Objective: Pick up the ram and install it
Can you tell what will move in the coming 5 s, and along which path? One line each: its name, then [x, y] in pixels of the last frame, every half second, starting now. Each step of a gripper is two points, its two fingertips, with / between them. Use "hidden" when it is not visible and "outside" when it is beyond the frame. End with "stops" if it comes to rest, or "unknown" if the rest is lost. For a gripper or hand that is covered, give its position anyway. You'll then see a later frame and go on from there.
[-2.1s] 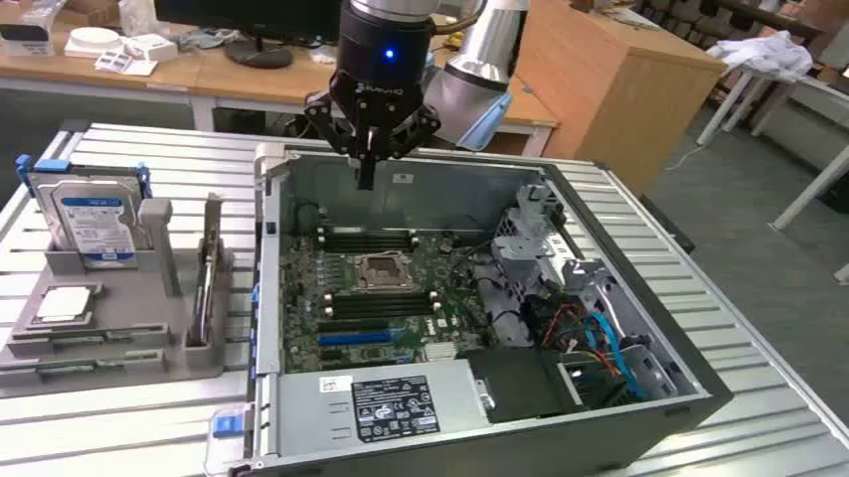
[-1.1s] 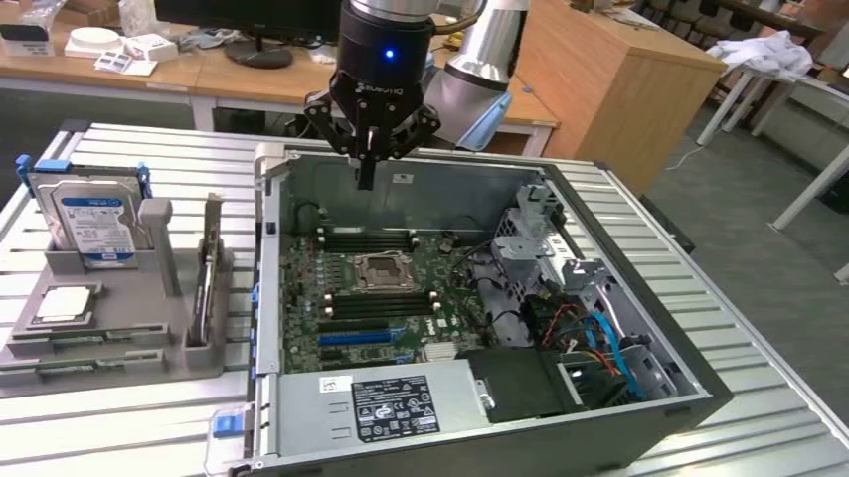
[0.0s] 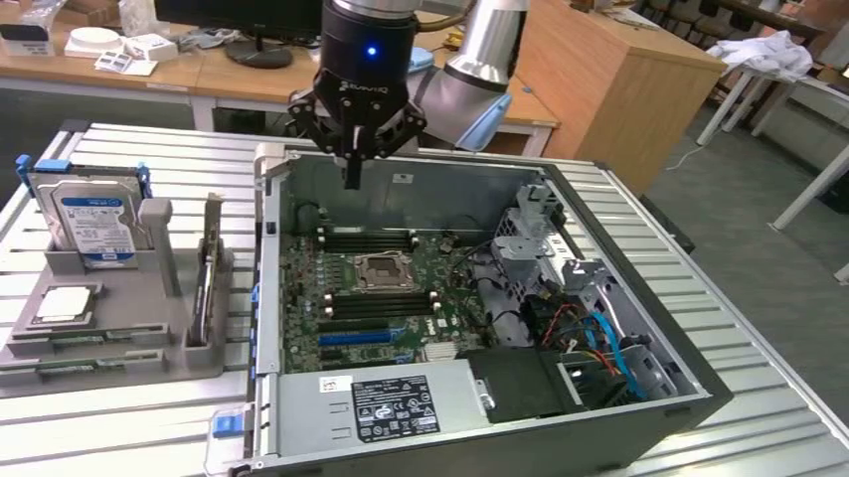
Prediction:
gripper: [351, 184]/[351, 184] [339, 183]/[339, 183] [328, 183]/[328, 183] [318, 183]/[317, 183] [308, 182]/[307, 182] [297, 182]/[297, 182] [286, 181]/[285, 181] [273, 180]/[272, 180] [257, 179]/[257, 179] [243, 179]/[243, 179] [230, 178]/[230, 178]

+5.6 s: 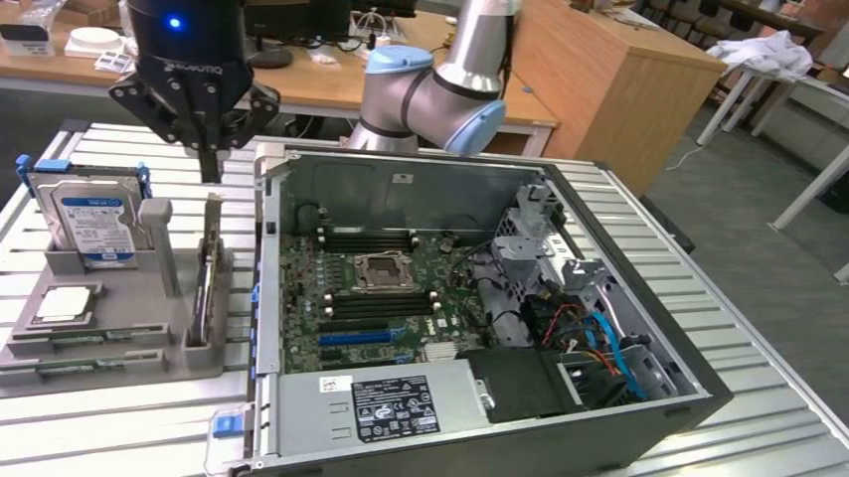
gripper: [216, 178]/[216, 178] [204, 177]/[204, 177] [193, 177]/[192, 176] [181, 176]/[180, 176] [170, 176]/[169, 176] [157, 175]/[156, 175] [143, 175]/[142, 174] [127, 174]/[126, 174] [110, 173]/[109, 173] [95, 172]/[94, 172] [77, 172]/[76, 171]

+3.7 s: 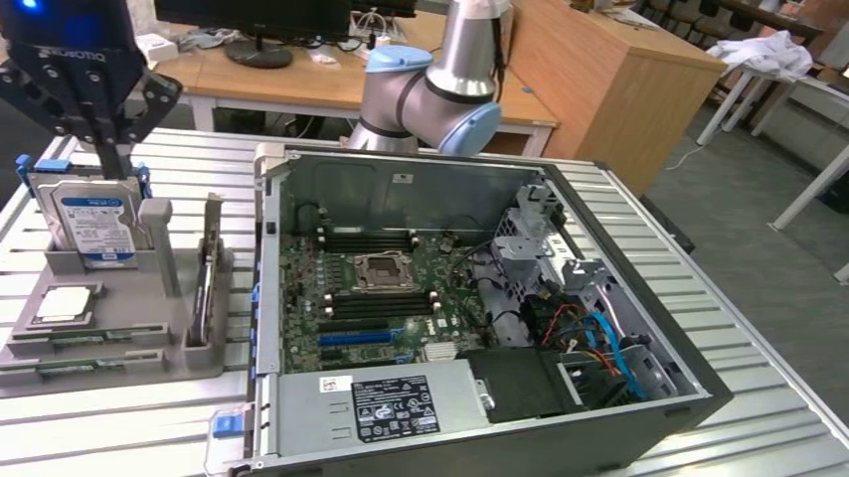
gripper: [120, 174]/[120, 173] [104, 173]/[103, 173] [88, 172]/[87, 172] [70, 171]/[70, 171] [60, 171]/[60, 171] [60, 171]/[60, 171] [59, 173]/[58, 173] [55, 179]/[54, 179] [52, 185]/[51, 185] [49, 190]/[48, 190] [46, 194]/[45, 194]

